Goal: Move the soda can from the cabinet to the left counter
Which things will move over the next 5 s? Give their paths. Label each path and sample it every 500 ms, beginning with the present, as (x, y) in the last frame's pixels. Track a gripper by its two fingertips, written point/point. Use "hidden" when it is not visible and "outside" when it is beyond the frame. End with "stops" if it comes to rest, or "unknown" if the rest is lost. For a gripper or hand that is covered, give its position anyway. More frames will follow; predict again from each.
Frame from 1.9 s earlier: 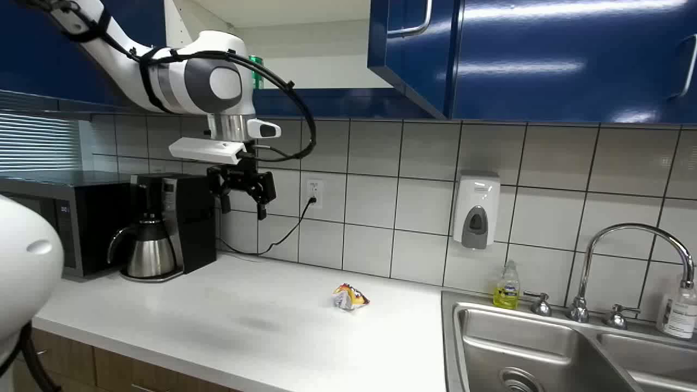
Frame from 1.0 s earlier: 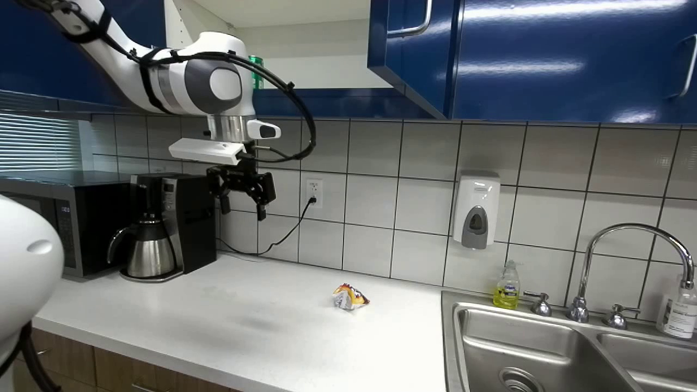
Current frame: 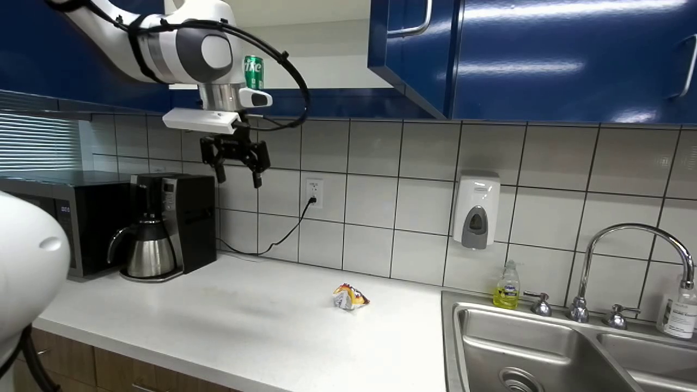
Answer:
gripper: (258, 186)/(224, 183) (255, 152)/(221, 150) (253, 120)/(219, 119) (252, 94)/(219, 92) (251, 80)/(218, 78) (257, 74)/(226, 73) (263, 73)/(234, 73) (263, 76)/(235, 74) stops

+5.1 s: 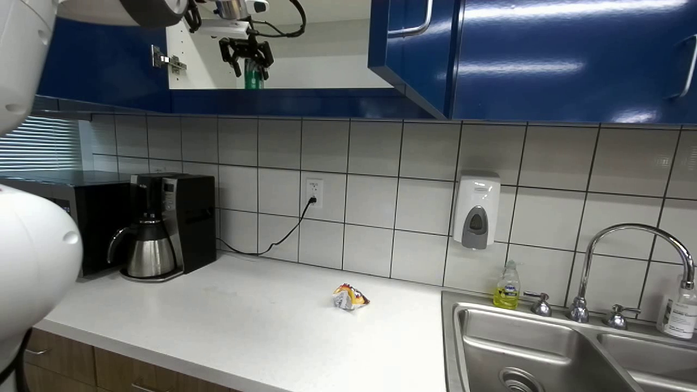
green soda can: (254, 73) (254, 73) (254, 73) (254, 72) (253, 66) (249, 58) (251, 66) (256, 88) (252, 117) (247, 147) (250, 175)
gripper: (266, 78)/(240, 77) (267, 80)/(242, 78) (265, 82)/(249, 81) (266, 83)/(249, 81) (266, 71)/(249, 70) (261, 61)/(243, 61) (264, 70)/(245, 70) (269, 92)/(250, 91) (265, 122)/(245, 120) (260, 154)/(240, 151) (262, 181)/(243, 178)

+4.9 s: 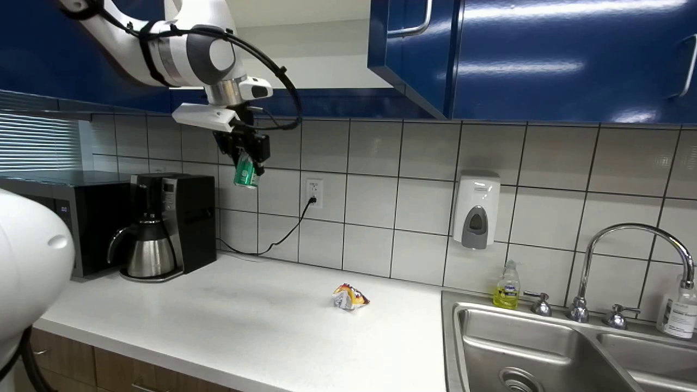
green soda can: (247, 168) (257, 195) (267, 223) (275, 247) (277, 264) (279, 277) (283, 280) (286, 283) (288, 285) stops
gripper: (260, 173)/(241, 170) (270, 203)/(251, 200) (280, 228)/(261, 223) (285, 251)/(267, 248) (287, 269)/(269, 265) (289, 281)/(271, 277) (292, 289)/(275, 285) (296, 286)/(279, 282) (298, 286)/(282, 282) (298, 291)/(282, 287) (301, 291)/(280, 286)

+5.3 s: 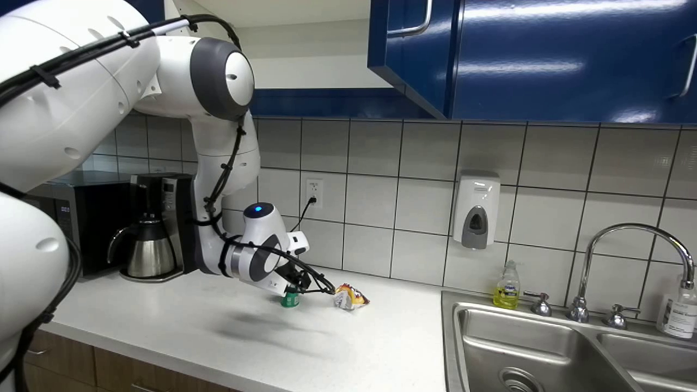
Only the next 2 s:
gripper: (302, 290)/(278, 284) (301, 289)/(277, 283) (296, 288)/(271, 282) (293, 286)/(267, 281) (289, 270)/(262, 265)

